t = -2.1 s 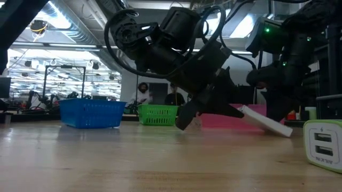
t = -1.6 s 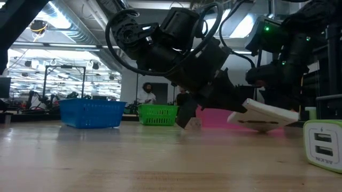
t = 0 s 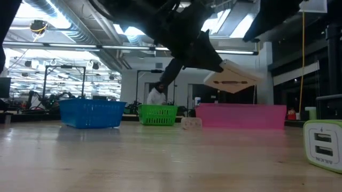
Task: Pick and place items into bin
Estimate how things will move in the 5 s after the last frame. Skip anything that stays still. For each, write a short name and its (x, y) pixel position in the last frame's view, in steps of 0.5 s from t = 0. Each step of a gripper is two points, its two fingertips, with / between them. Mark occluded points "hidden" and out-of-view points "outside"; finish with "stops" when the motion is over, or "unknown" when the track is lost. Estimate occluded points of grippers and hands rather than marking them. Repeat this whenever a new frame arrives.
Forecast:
flat white box: (233, 76) (231, 73) (229, 68) (230, 63) (232, 58) (234, 55) (235, 53) (235, 55) (236, 57) (236, 60) (235, 65)
robot's left gripper: (222, 66)/(221, 68) (221, 64)/(220, 66) (218, 59)/(217, 61) (219, 52)/(219, 54) (222, 48)/(221, 50) (223, 45)/(223, 48) (225, 41)/(225, 43) (224, 42)/(224, 46) (214, 28)/(213, 34) (187, 43)/(187, 43) (181, 53)/(181, 53)
robot's right gripper: (244, 46)/(244, 46) (244, 38)/(244, 38) (243, 38)/(243, 38) (243, 43)/(242, 39) (237, 52)/(236, 47) (240, 55)/(239, 51) (240, 53)/(239, 49) (240, 51)/(240, 50) (241, 52)/(241, 52) (240, 53)/(240, 53) (239, 55)/(239, 55)

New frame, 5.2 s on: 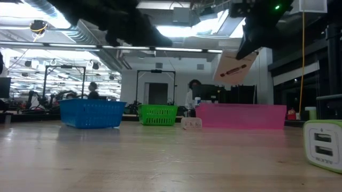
flat white box: (235, 67) (225, 79) (220, 91) hidden hidden hidden hidden hidden hidden hidden hidden
robot's left gripper: (172, 45)/(172, 45) (151, 50)/(151, 50) (150, 51)/(150, 51) (150, 53)/(150, 53) (149, 54)/(149, 54) (149, 54)/(149, 54) (149, 56)/(148, 56) (149, 56)/(148, 56) (145, 51)/(145, 51) (144, 48)/(143, 48) (140, 45)/(140, 45)
robot's right gripper: (238, 61)/(238, 61) (225, 71)/(225, 71) (220, 80)/(220, 80) (215, 99)/(215, 99) (215, 105)/(215, 104) (217, 107)/(216, 104) (219, 102)/(218, 99) (215, 66)/(215, 66) (234, 50)/(234, 50) (278, 46)/(278, 46) outside

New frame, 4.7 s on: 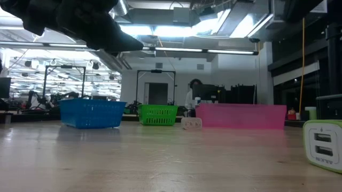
green and white USB charger: (325, 146) (325, 146) (325, 146) (325, 146) (325, 146) (325, 146) (324, 146) (285, 89) (238, 42) (200, 29) (183, 21)
robot's left gripper: (142, 47)/(142, 47) (141, 46)/(140, 45) (140, 46)/(140, 46) (140, 46)/(140, 46) (139, 48)/(139, 48) (139, 49)/(139, 49) (139, 49)/(139, 49) (139, 49)/(139, 49) (139, 49)/(139, 49) (148, 28)/(148, 26) (153, 15)/(150, 6)
robot's right gripper: (289, 32)/(289, 32) (336, 1)/(336, 1) outside/(335, 42) outside/(318, 88) outside/(324, 133) outside/(329, 163) outside/(339, 169) (309, 107)/(284, 101) (237, 50)/(229, 54) (194, 38)/(193, 41) (176, 30)/(177, 33)

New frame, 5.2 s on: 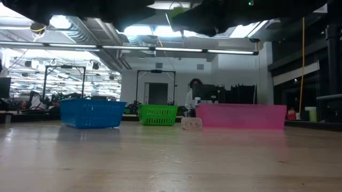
green and white USB charger: (178, 19) (176, 18) (177, 18) (178, 17) (179, 19) (178, 17) (177, 15) (176, 14) (165, 19) (147, 32) (127, 54)
robot's left gripper: (155, 11)/(154, 1) (165, 15)/(166, 8) (166, 23)/(166, 15) (169, 15)/(169, 7) (181, 21)/(182, 16) (182, 17)/(183, 12) (180, 15)/(182, 12) (181, 15)/(182, 13) (172, 9)/(172, 6) (156, 24)/(156, 23) (136, 53)/(136, 53)
robot's right gripper: (173, 26)/(174, 29) (170, 23)/(171, 26) (170, 22)/(171, 25) (170, 22)/(170, 25) (171, 27)/(171, 30) (170, 24)/(171, 26) (170, 19)/(170, 22) (170, 18)/(170, 21) (169, 14)/(170, 19) (176, 14)/(177, 18) (181, 26)/(181, 26)

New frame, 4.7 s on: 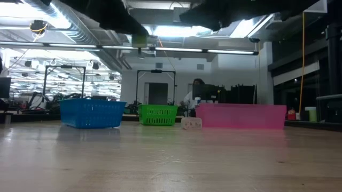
green and white USB charger: (139, 40) (115, 66) (105, 78) hidden hidden hidden hidden hidden hidden hidden hidden
robot's left gripper: (148, 34)/(148, 33) (126, 63)/(126, 63) (115, 76)/(115, 76) (101, 90)/(102, 91) (96, 105)/(96, 107) (95, 106)/(97, 109) (104, 104)/(104, 106) (126, 64)/(125, 63) (126, 52)/(123, 49) (124, 49)/(119, 46) (123, 49)/(119, 45)
robot's right gripper: (179, 20)/(180, 22) (176, 33)/(176, 33) (169, 35)/(169, 35) (170, 38)/(170, 38) (170, 40)/(170, 40) (170, 41)/(170, 41) (170, 42)/(170, 42) (170, 41)/(170, 44) (179, 66)/(180, 68) (196, 69)/(197, 71) (189, 81)/(199, 87)

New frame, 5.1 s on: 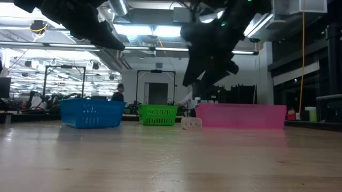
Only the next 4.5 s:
small clear plastic case: (191, 124) (191, 124) (192, 124) (194, 124) (195, 123) (190, 113) (180, 96) (170, 79) (186, 45) (194, 26)
robot's left gripper: (123, 49)/(119, 45) (122, 50)/(117, 47) (120, 53)/(115, 50) (120, 53)/(115, 50) (120, 53)/(115, 50) (120, 53)/(115, 51) (120, 54)/(114, 52) (119, 52)/(115, 49) (127, 30)/(121, 23) (149, 43)/(146, 37)
robot's right gripper: (186, 88)/(197, 93) (182, 111)/(198, 113) (182, 121)/(200, 122) (185, 128)/(203, 128) (189, 130)/(203, 128) (190, 130)/(199, 128) (171, 92)/(178, 93) (166, 86)/(171, 88) (183, 50)/(184, 57) (191, 32)/(191, 39)

